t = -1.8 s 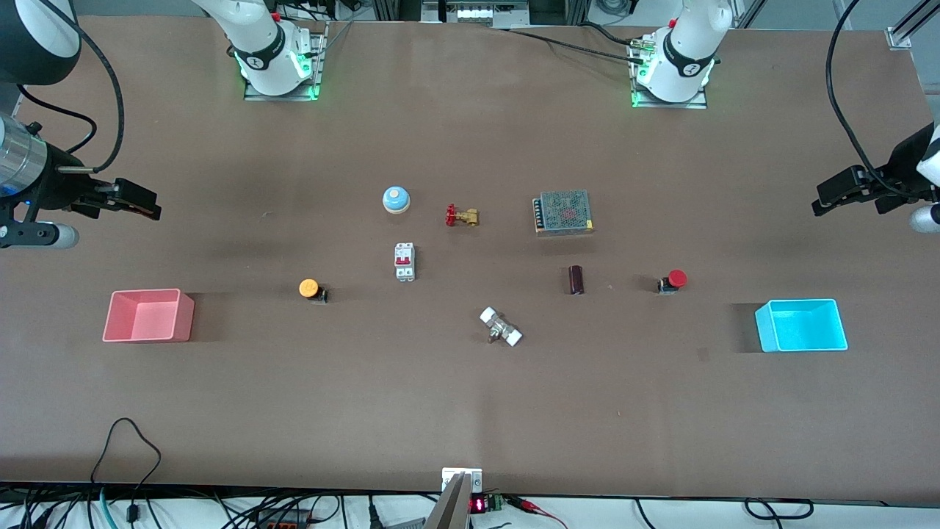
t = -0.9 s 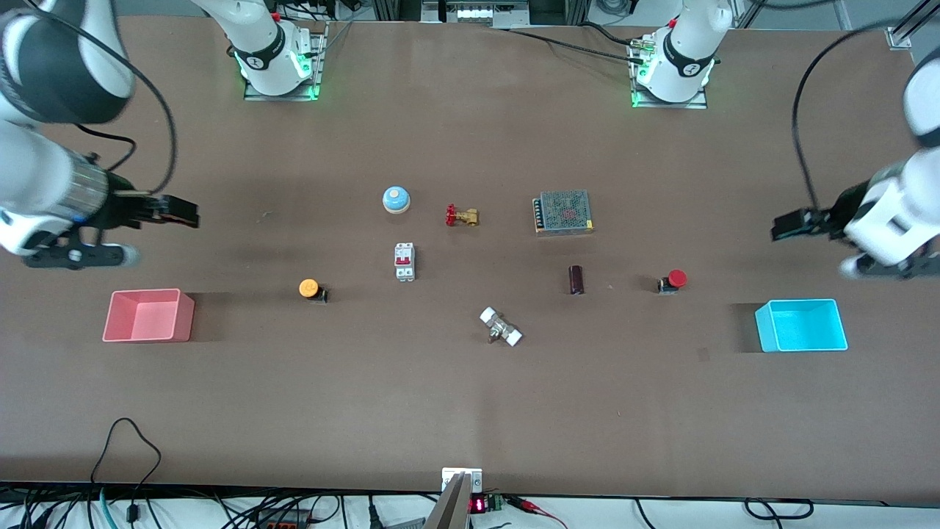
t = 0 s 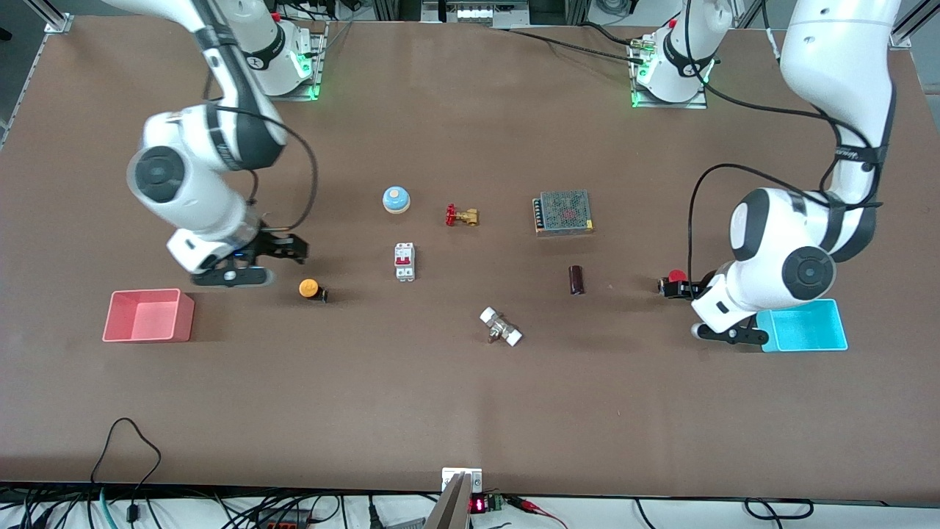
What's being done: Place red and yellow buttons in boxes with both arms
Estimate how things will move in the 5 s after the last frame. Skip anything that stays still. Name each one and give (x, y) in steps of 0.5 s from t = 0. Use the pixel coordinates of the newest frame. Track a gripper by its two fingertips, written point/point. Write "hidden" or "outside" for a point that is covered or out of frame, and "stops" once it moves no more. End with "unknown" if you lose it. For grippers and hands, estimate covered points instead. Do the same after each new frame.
yellow push button: (313, 291) (313, 291) (313, 291) (313, 291) (313, 291) (313, 291) (313, 291) (312, 291) (289, 288) (182, 279) (119, 294)
red push button: (673, 281) (673, 281) (673, 281) (673, 281) (719, 294) (784, 302) (832, 309) (830, 317) (819, 321) (806, 324) (801, 325)
robot's left gripper: (671, 294)/(712, 298) (661, 288)/(700, 291) (653, 278)/(691, 279) (661, 277)/(677, 278) (696, 288)/(713, 287) (793, 294)/(811, 291) (812, 299)/(829, 296) (812, 308)/(829, 306) (806, 315)/(823, 313) (798, 319)/(814, 318) (792, 322)/(808, 320)
robot's right gripper: (256, 262)/(299, 261) (278, 280)/(320, 278) (282, 294)/(323, 291) (286, 296)/(326, 293) (288, 295)/(327, 292) (292, 295)/(328, 292) (298, 295)/(324, 293) (304, 295)/(320, 294) (299, 297)/(315, 295) (155, 276)/(174, 271) (107, 308)/(126, 303)

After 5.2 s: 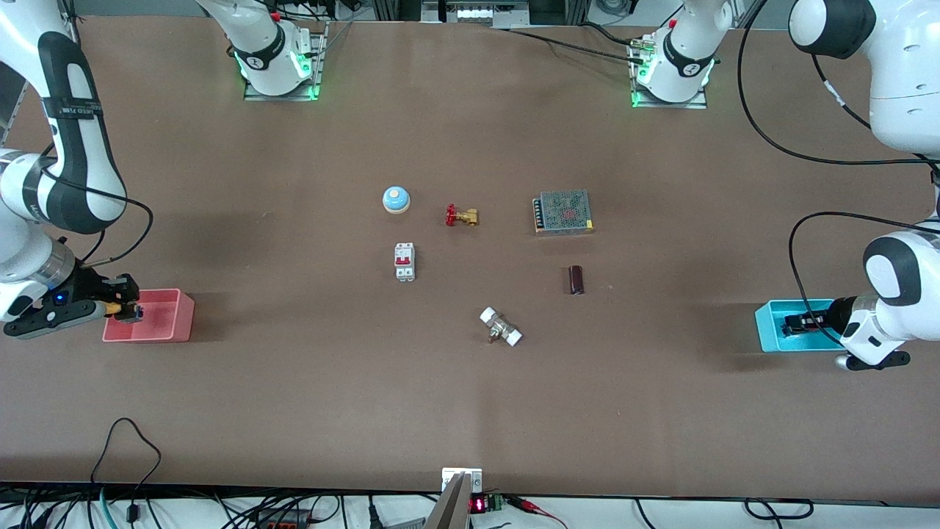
yellow push button: (119, 309) (124, 309) (128, 310) (134, 311) (139, 312) (142, 313) stops
robot's left gripper: (788, 322)/(804, 320) (784, 327)/(816, 323) (785, 335)/(832, 337) (777, 279)/(828, 277) (801, 226)/(854, 222) (796, 234)/(849, 230) (803, 236)/(856, 231) (802, 225)/(856, 220) (806, 221)/(861, 216) (810, 222)/(865, 216) (819, 221)/(875, 215)
robot's right gripper: (112, 315)/(131, 310) (111, 317)/(129, 311) (123, 317)/(140, 311) (132, 315)/(149, 310) (135, 317)/(151, 312) (136, 318)/(152, 313) (138, 318)/(154, 313) (138, 319)/(154, 314) (132, 321)/(159, 312) (112, 324)/(155, 310) (75, 271)/(127, 255)

